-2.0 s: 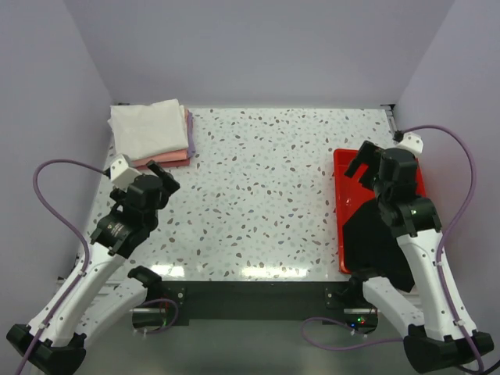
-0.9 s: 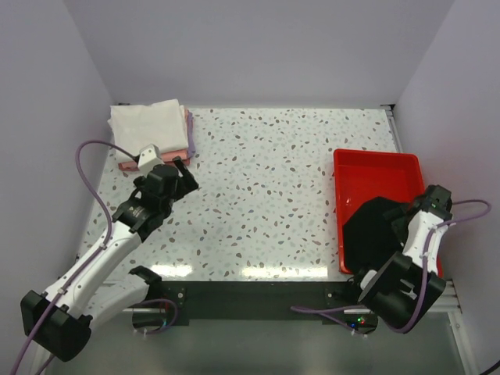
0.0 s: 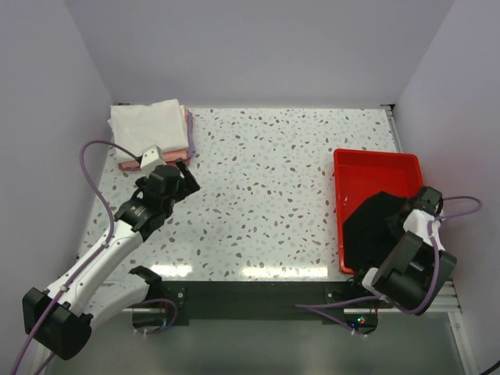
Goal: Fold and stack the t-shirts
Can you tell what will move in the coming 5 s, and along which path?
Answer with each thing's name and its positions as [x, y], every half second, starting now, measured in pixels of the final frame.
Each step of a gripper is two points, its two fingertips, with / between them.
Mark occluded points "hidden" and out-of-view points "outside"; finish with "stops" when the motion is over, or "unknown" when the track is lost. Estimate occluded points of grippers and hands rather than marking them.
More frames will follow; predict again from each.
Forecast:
black t-shirt: [382, 237] [381, 234] [385, 175] [328, 149] [272, 186] [250, 211] [250, 210] [249, 210] [246, 211] [244, 212] [237, 193]
robot's left gripper: [167, 190]/[193, 178] [167, 190]/[193, 178] [167, 190]/[192, 177] [162, 192]/[187, 178] [159, 200]/[184, 185] [165, 207]/[190, 194] [181, 214]/[201, 205] [195, 212]/[202, 209] [194, 211]/[194, 211] [190, 212]/[191, 212] [187, 202]/[188, 202]
robot's right gripper: [386, 227]/[389, 233] [394, 215]/[395, 216] [403, 151]/[404, 151] [332, 130]/[333, 130] [264, 164]/[265, 164] [238, 194]/[261, 181] [272, 212]/[299, 204] [278, 219]/[305, 213] [285, 228]/[309, 226] [286, 242]/[294, 242] [284, 223]/[285, 223]

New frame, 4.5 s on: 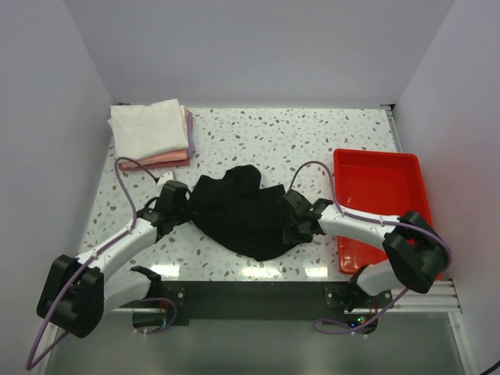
black t-shirt: [244, 213] [237, 193] [229, 174] [220, 171] [228, 190] [240, 190] [240, 189] [240, 189] [241, 190] [246, 196] [238, 214]
robot's left gripper: [190, 212]/[191, 212] [187, 202]/[188, 202] [166, 135]/[166, 134] [118, 126]/[119, 126] [111, 137]/[111, 137] [150, 163]/[163, 154] [145, 184]/[168, 167] [157, 195]/[178, 178] [199, 167]/[222, 158] [208, 178]/[230, 171] [192, 231]/[214, 220]
robot's right gripper: [286, 242]/[294, 242] [284, 223]/[285, 223] [296, 156]/[296, 156] [317, 138]/[317, 138] [321, 146]/[321, 146] [269, 127]/[282, 126] [263, 166]/[288, 159] [235, 241]/[257, 226] [239, 248]/[261, 234] [258, 260]/[279, 245] [260, 243]/[283, 230]

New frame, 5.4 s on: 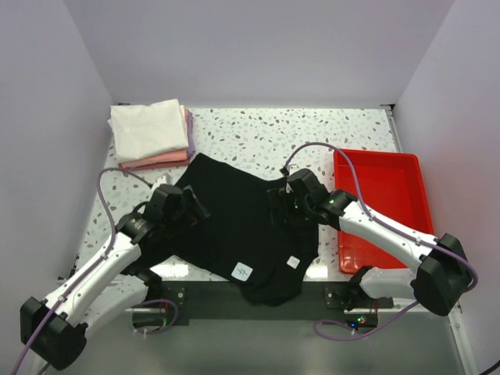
robot's left gripper: [185, 225]/[208, 212] [193, 151]/[217, 142] [196, 156]/[213, 151] [198, 158]/[211, 154] [198, 159]/[204, 156] [197, 159]/[197, 159] [189, 163]/[189, 163] [184, 167]/[184, 167] stops
robot's right gripper: [267, 220]/[292, 214] [270, 220]/[295, 213] [277, 226]/[302, 220] [277, 229]/[302, 222] [279, 229]/[303, 223] [283, 223]/[309, 219] [291, 200]/[316, 200] [295, 199]/[314, 200] [298, 199]/[312, 201] [300, 203]/[311, 204] [305, 200]/[306, 200]

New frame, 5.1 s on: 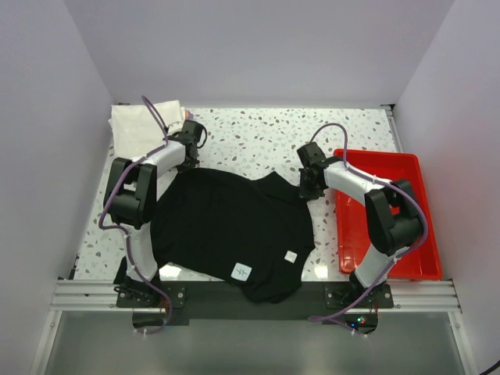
black t-shirt: [229, 228] [230, 226] [230, 226] [230, 226] [230, 226] [230, 226] [233, 212] [240, 188] [243, 147] [223, 178] [227, 197]
robot's left gripper: [184, 168]/[184, 168] [184, 167]/[184, 167] [183, 168]/[183, 168] [183, 168]/[183, 168] [183, 168]/[184, 168] [184, 168]/[184, 168] [183, 167]/[183, 167] [173, 138]/[173, 138] [117, 111]/[117, 111] [20, 123]/[21, 123] [143, 90]/[143, 90]
robot's right gripper: [305, 199]/[306, 199] [308, 193]/[309, 193] [303, 190]/[308, 190] [306, 189]/[313, 190] [307, 189]/[314, 191] [307, 193]/[312, 194] [311, 187]/[311, 187] [327, 141]/[327, 142] [391, 86]/[392, 86] [462, 107]/[462, 106] [364, 64]/[364, 64]

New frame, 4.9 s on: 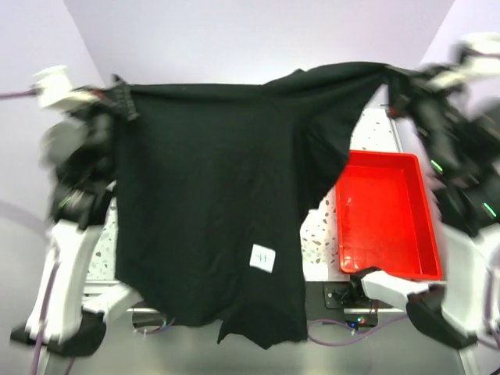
black t-shirt: [227, 193] [231, 227] [230, 227] [229, 227] [231, 225] [238, 211] [242, 204] [242, 204] [242, 204] [242, 204] [243, 197]
robot's left gripper: [125, 81]/[125, 81] [166, 146]/[192, 139] [157, 151]/[183, 138] [171, 178]/[195, 167] [183, 188]/[207, 178] [199, 197]/[223, 191] [202, 187]/[225, 180] [190, 180]/[214, 172] [151, 230]/[172, 211] [162, 218]/[183, 202] [163, 211]/[184, 195]
robot's right gripper: [384, 64]/[384, 64] [290, 131]/[315, 126] [285, 158]/[311, 155] [276, 202]/[301, 198] [288, 201]/[313, 199] [293, 183]/[317, 181] [295, 174]/[319, 173] [297, 172]/[322, 171] [287, 191]/[313, 189] [288, 200]/[313, 198] [290, 188]/[314, 188]

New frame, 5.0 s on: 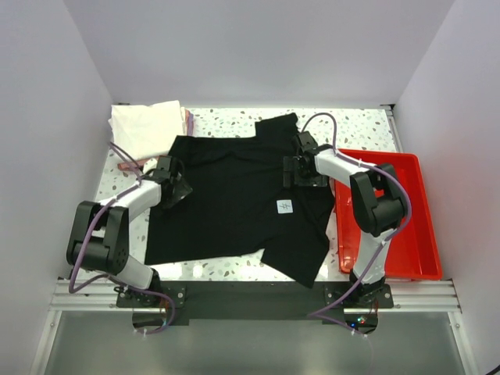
robot's left gripper: [163, 210]/[184, 194] [163, 204]/[185, 190] [170, 254]/[191, 235] [177, 262]/[194, 239] [162, 254]/[174, 231] [156, 250]/[163, 237] [159, 244]/[160, 243] stops
robot's right gripper: [290, 188]/[314, 188] [290, 187]/[315, 188] [292, 174]/[318, 175] [292, 179]/[318, 180] [292, 179]/[318, 180] [293, 180]/[318, 180] [292, 182]/[318, 182] [284, 198]/[309, 193] [273, 272]/[291, 253] [282, 282]/[292, 270] [290, 272]/[290, 272]

